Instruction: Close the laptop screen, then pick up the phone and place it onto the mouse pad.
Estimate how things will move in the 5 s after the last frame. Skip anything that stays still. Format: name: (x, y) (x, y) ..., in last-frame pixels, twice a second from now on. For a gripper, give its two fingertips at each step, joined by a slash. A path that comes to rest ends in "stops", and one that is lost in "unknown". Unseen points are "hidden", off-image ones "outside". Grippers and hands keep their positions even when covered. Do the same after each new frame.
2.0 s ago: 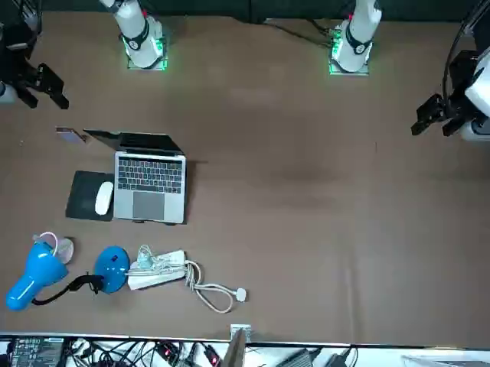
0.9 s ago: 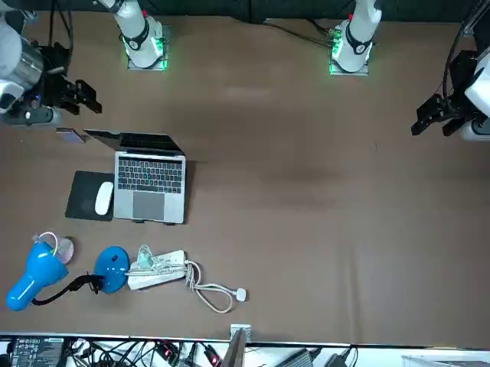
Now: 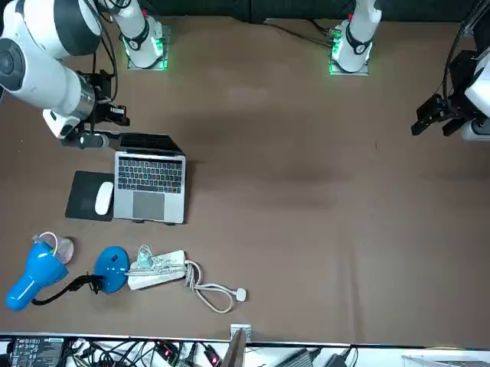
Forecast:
silver laptop: (146, 178) (149, 183) (149, 187) stops
left gripper: (129, 122)/(126, 124) (131, 140)/(128, 142) (137, 162)/(134, 164) (142, 175)/(139, 178) (150, 184)/(147, 187) (116, 169)/(112, 173) (80, 150)/(70, 157) (62, 132)/(48, 148) (59, 123)/(47, 146) (61, 119)/(52, 144) (67, 117)/(59, 141)

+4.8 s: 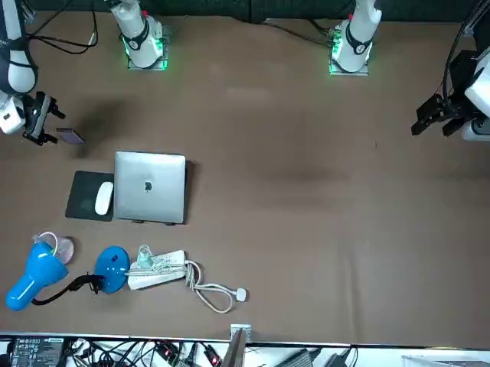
small lavender phone: (70, 135) (70, 135) (71, 137) (71, 138) (64, 155) (66, 180) (72, 196) (74, 203) (77, 208) stops
left gripper: (64, 117)/(57, 141) (72, 119)/(64, 141) (72, 126)/(67, 141) (72, 131)/(68, 141) (65, 148)/(60, 158) (66, 172)/(61, 183) (71, 189)/(66, 200) (72, 196)/(68, 206) (75, 201)/(71, 210) stops

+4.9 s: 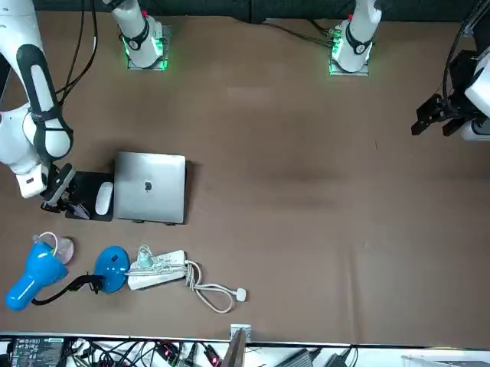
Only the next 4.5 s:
small lavender phone: (78, 210) (81, 205) (84, 200) stops
left gripper: (77, 202)/(73, 212) (77, 189)/(70, 209) (77, 177)/(67, 206) (67, 174)/(53, 202) (57, 172)/(39, 198) (52, 167)/(29, 189) (55, 156)/(29, 172) (58, 146)/(30, 155) (62, 132)/(32, 136) (67, 117)/(36, 118)

